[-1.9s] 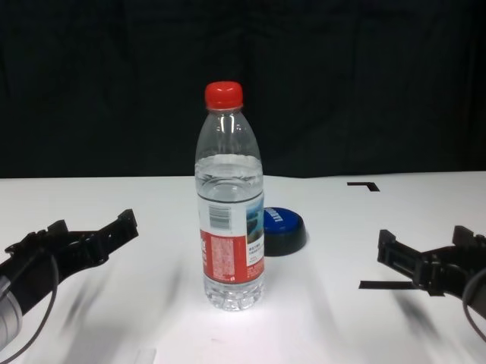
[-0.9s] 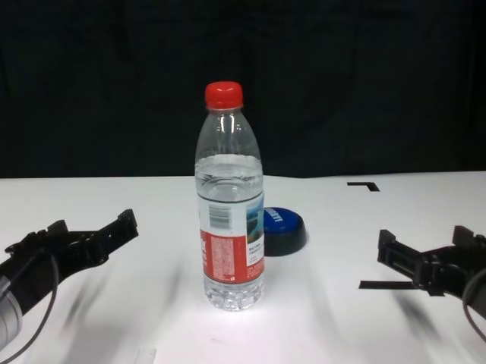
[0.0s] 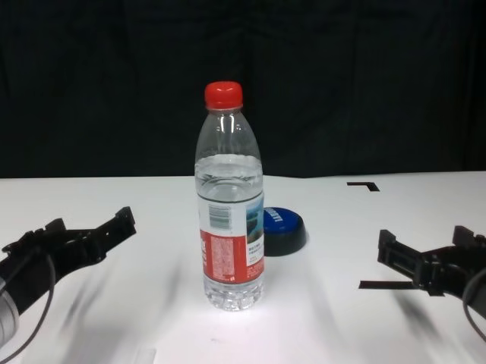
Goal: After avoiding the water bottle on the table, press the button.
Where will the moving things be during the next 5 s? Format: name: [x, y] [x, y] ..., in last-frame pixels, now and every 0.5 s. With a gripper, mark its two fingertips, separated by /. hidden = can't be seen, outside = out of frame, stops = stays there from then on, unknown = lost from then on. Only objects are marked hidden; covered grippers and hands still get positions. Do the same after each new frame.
robot's left gripper: [33, 201]/[103, 208] [30, 182]/[100, 192] [58, 170]/[125, 187] [76, 183]/[141, 203] [93, 188]/[157, 209] [112, 183]/[174, 206] [126, 178]/[187, 201] [125, 177]/[186, 200] [102, 174]/[166, 195] [70, 168]/[137, 188] [33, 167]/[105, 186]

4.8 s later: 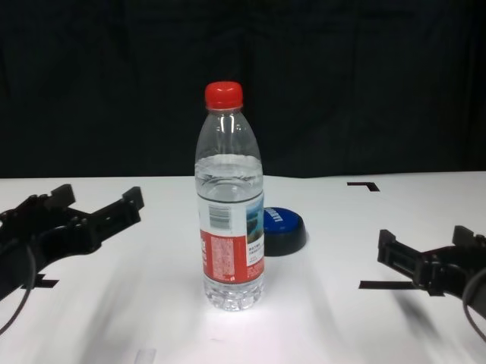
robot's left gripper: [49, 166]/[119, 186] [9, 169]/[84, 187] outside/[60, 198] outside/[52, 218] outside/[51, 231] outside/[53, 229] outside/[49, 212] outside/[51, 188] outside/[59, 168] [6, 133]/[73, 156] [27, 125]/[91, 147]

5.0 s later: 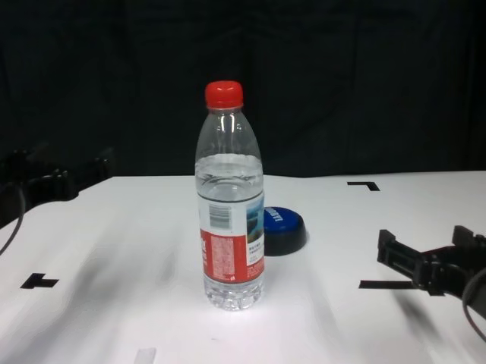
robot's left gripper: [27, 125]/[91, 147] [45, 123]/[105, 145] [61, 125]/[119, 148] [75, 124]/[130, 147] [89, 121]/[142, 144] [105, 121]/[156, 144] [120, 122]/[169, 146] [132, 124]/[180, 147] [145, 124]/[192, 147] [153, 125]/[199, 147] [158, 125]/[203, 148]

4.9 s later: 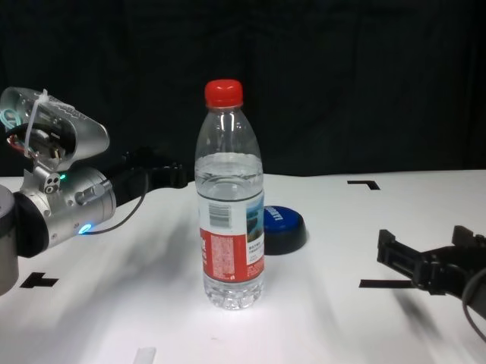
robot's left gripper: [157, 125]/[203, 148] [152, 122]/[198, 145] [134, 116]/[182, 138] [112, 110]/[163, 132] [92, 111]/[145, 132] [74, 114]/[130, 135] [57, 117]/[115, 136] [35, 121]/[97, 141] [11, 126]/[78, 146] outside/[62, 155] outside/[56, 170]

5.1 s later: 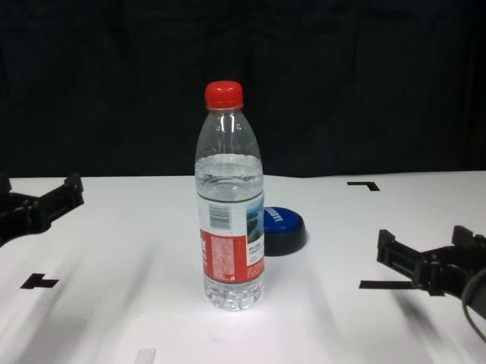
robot's left gripper: outside/[55, 173] outside/[52, 185] outside/[52, 197] outside/[58, 207] outside/[60, 211] stops
robot's right gripper: [385, 224]/[456, 223] [385, 224]/[456, 223] [385, 224]/[456, 223] [385, 224]/[456, 223] [385, 224]/[456, 223] [385, 223]/[456, 223] [389, 214]/[459, 213] [393, 195]/[461, 193] [390, 178]/[456, 174] [378, 176]/[440, 170] [356, 180]/[415, 173]

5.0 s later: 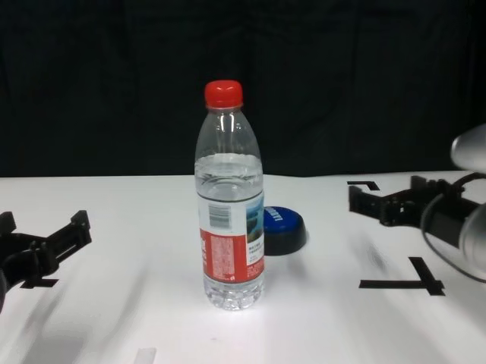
robot's right gripper: [356, 180]/[415, 173] [337, 179]/[394, 171] [326, 174]/[381, 165] [314, 174]/[368, 165] [299, 179]/[351, 169] [287, 181]/[336, 170] [279, 190]/[328, 177] [278, 199]/[327, 186] [282, 188]/[331, 176] [292, 160]/[344, 151] [308, 154]/[364, 148]

